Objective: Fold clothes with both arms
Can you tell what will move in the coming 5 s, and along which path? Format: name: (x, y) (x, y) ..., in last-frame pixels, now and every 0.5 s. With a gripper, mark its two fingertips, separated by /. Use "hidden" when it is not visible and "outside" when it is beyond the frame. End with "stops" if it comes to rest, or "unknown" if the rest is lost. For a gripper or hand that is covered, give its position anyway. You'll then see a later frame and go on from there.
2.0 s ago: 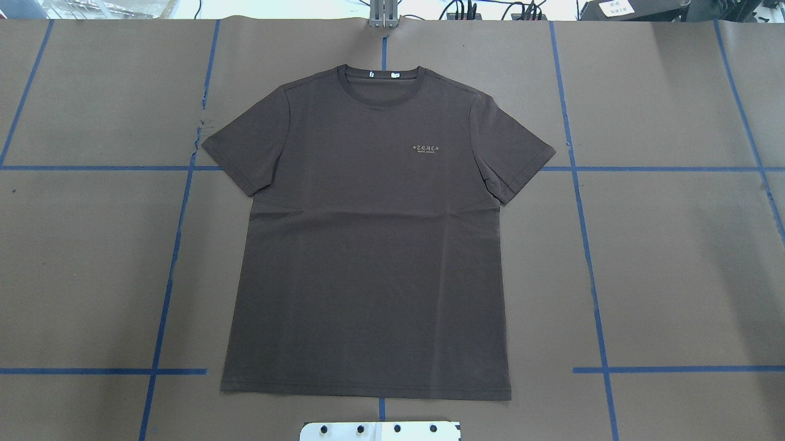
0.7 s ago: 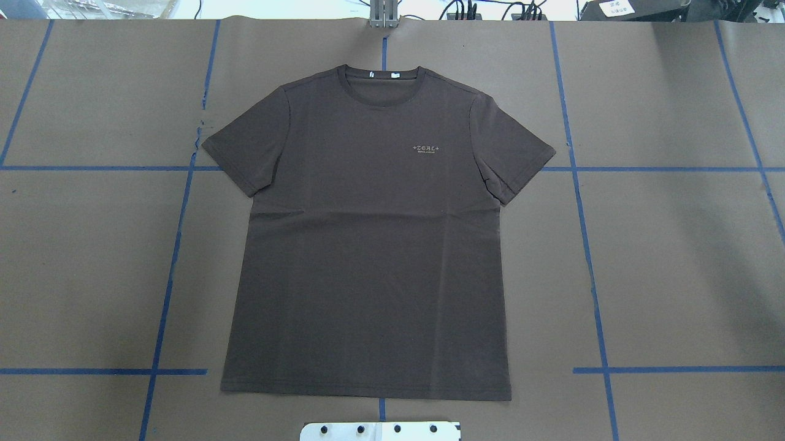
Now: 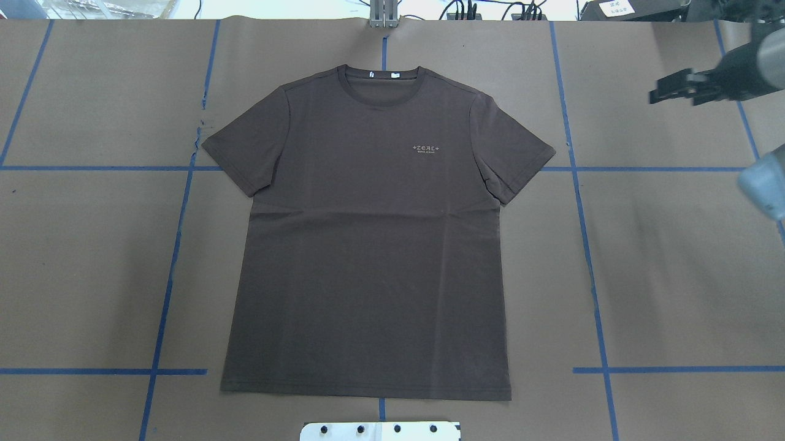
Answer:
robot's right gripper: (651, 99)/(694, 100) (556, 139)/(585, 143) (534, 144)/(561, 147) (538, 144)/(564, 147) (534, 146)/(559, 148) (533, 146)/(557, 149) (534, 146)/(557, 149) (535, 147)/(556, 149) (539, 147)/(549, 148) (529, 138)/(530, 138) (481, 123)/(482, 123)

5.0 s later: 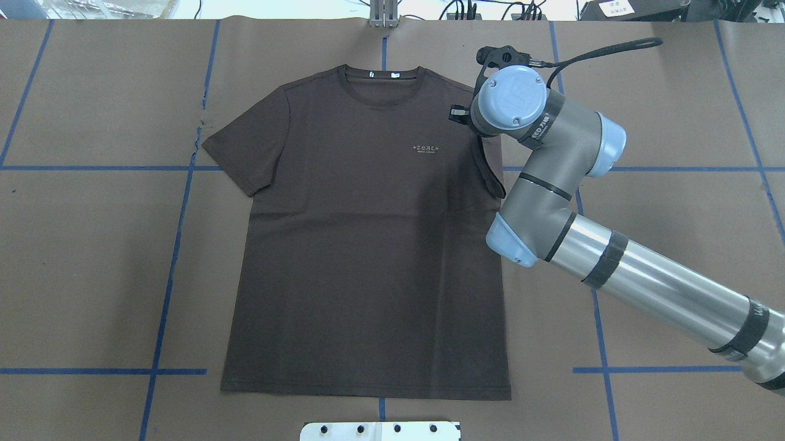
robot's left gripper: outside outside outside outside (79, 104)/(115, 111) (183, 125)/(204, 122) (200, 133)/(221, 130) (204, 138)/(225, 136) (205, 143)/(226, 141) stops
robot's right gripper: (477, 123)/(478, 123) (449, 133)/(450, 133) (431, 128)/(451, 131) (456, 92)/(503, 93) (555, 83)/(603, 77) (591, 92)/(637, 85) stops

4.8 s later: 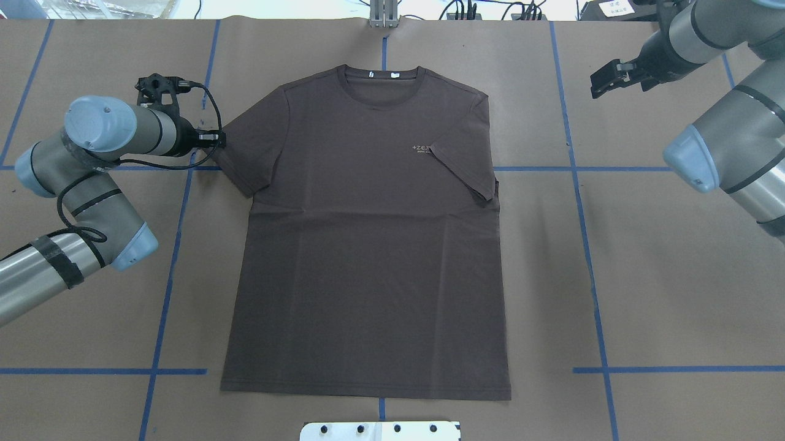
robot's left gripper: (203, 143)/(224, 143) (213, 142)/(221, 142) (231, 133)/(232, 133) (274, 138)/(275, 137) (290, 139)/(291, 139) (298, 136)/(299, 136) (288, 137)/(306, 135) (255, 146)/(297, 144) (228, 200)/(272, 199) (217, 313)/(251, 304) (219, 377)/(243, 369)
robot's right gripper: (594, 93)/(640, 86) (594, 93)/(640, 86) (594, 93)/(640, 86) (594, 93)/(640, 86) (593, 94)/(639, 87) (593, 94)/(639, 87) (580, 98)/(626, 93) (514, 144)/(561, 149) (485, 246)/(531, 261) (486, 314)/(527, 331) (482, 327)/(524, 344)

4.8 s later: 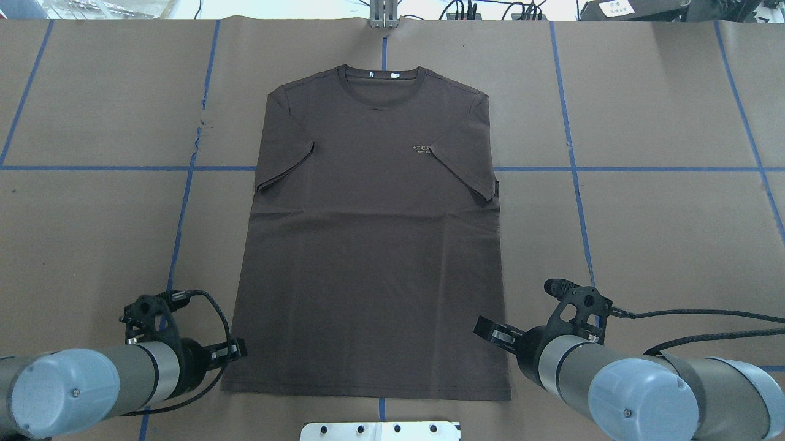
robot's left gripper: (221, 356)/(245, 348) (218, 385)/(242, 377) (219, 391)/(241, 384) (219, 392)/(239, 385) (222, 392)/(238, 387) (223, 392)/(237, 388) (232, 390)/(232, 390) (242, 389)/(242, 389) (249, 389)/(249, 389) stops
robot's right gripper: (483, 324)/(524, 342) (482, 328)/(523, 345) (481, 328)/(523, 346) (481, 329)/(523, 346) (481, 329)/(523, 346) (481, 328)/(523, 345) (481, 330)/(522, 346) (476, 348)/(507, 365) (487, 374)/(513, 388) (491, 377)/(515, 390) (497, 381)/(505, 385)

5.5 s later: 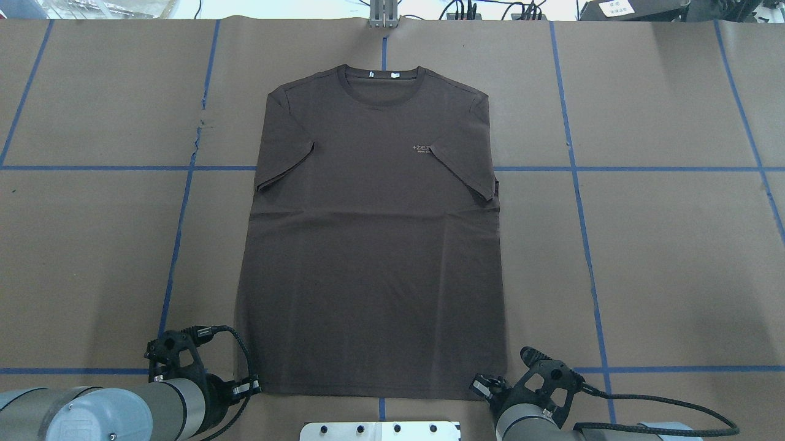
dark brown t-shirt: (373, 243) (377, 272) (379, 288) (377, 236) (370, 208) (369, 204) stops
robot's left gripper: (250, 388)/(250, 388) (234, 413)/(235, 413) (220, 386)/(220, 386) (220, 252)/(221, 252) (222, 165)/(223, 165) (237, 143)/(238, 143) (242, 143)/(242, 143) (241, 144)/(242, 144) (226, 141)/(253, 144) (189, 198)/(235, 200) (219, 271)/(243, 266)
robot's right gripper: (499, 381)/(500, 382) (519, 380)/(520, 381) (549, 365)/(550, 366) (530, 242)/(531, 243) (505, 154)/(507, 154) (480, 137)/(481, 138) (478, 136)/(479, 137) (486, 134)/(487, 135) (477, 122)/(501, 130) (472, 115)/(515, 127) (473, 115)/(516, 128)

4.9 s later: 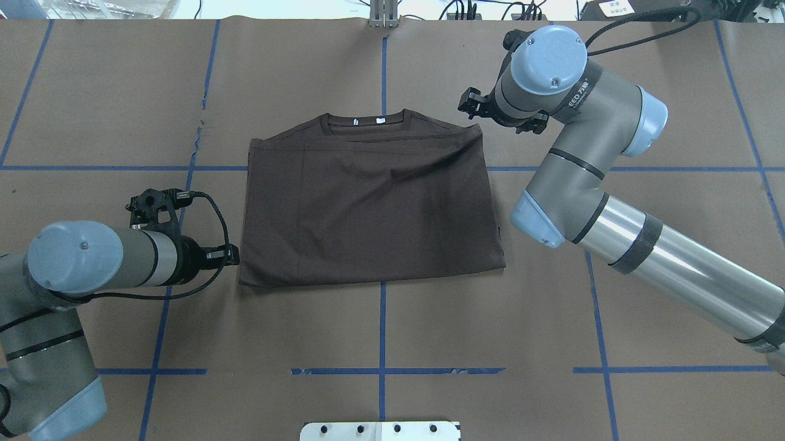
dark brown t-shirt: (369, 201) (369, 201) (362, 198) (353, 195) (343, 190) (316, 166) (299, 150) (295, 146) stops
robot's left gripper: (211, 262)/(239, 257) (234, 282)/(255, 277) (248, 279)/(262, 276) (245, 273)/(246, 273) (200, 202)/(201, 202) (183, 107)/(184, 107) (203, 63)/(204, 63) (169, 52)/(187, 56) (159, 59)/(201, 68) (167, 67)/(209, 76) (168, 68)/(210, 77)
robot's right gripper: (472, 115)/(516, 128) (475, 116)/(518, 129) (476, 117)/(519, 130) (476, 117)/(519, 130) (476, 117)/(519, 130) (475, 117)/(518, 130) (473, 116)/(516, 130) (451, 128)/(494, 142) (399, 128)/(440, 143) (379, 143)/(413, 153) (379, 155)/(407, 163)

